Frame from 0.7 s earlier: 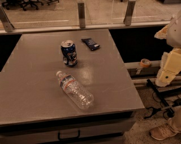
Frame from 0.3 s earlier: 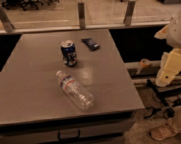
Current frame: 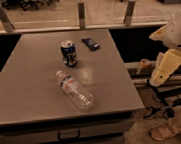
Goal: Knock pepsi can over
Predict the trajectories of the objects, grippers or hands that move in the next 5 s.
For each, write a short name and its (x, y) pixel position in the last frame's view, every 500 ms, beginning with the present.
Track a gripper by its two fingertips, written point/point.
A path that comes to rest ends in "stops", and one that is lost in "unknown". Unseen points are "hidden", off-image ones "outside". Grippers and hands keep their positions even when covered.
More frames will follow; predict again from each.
blue Pepsi can: (69, 54) (69, 54) (69, 54) (69, 54) (69, 54) (69, 54) (69, 54) (69, 54) (68, 54) (67, 52) (64, 47)
clear plastic water bottle: (76, 91) (76, 91) (76, 91) (76, 91) (76, 91) (76, 91) (76, 91) (77, 87) (77, 85) stops
robot gripper: (154, 84)/(150, 37) (121, 80)/(122, 41) (90, 71)/(97, 40) (76, 69)/(85, 38) (72, 69)/(84, 38) (71, 69)/(85, 39) (68, 69)/(81, 42) (67, 68)/(79, 46) (67, 64)/(75, 49) (66, 59)/(71, 50) (65, 53)/(69, 44)

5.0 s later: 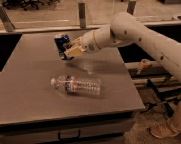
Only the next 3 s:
blue Pepsi can: (64, 47) (65, 43) (65, 46) (66, 59) (66, 63) stops
robot gripper: (65, 53)/(69, 44) (67, 49)/(70, 41) (69, 51)/(71, 43) (70, 63)/(72, 54) (72, 66)/(74, 53) (74, 65)/(77, 48) (76, 65)/(79, 42)

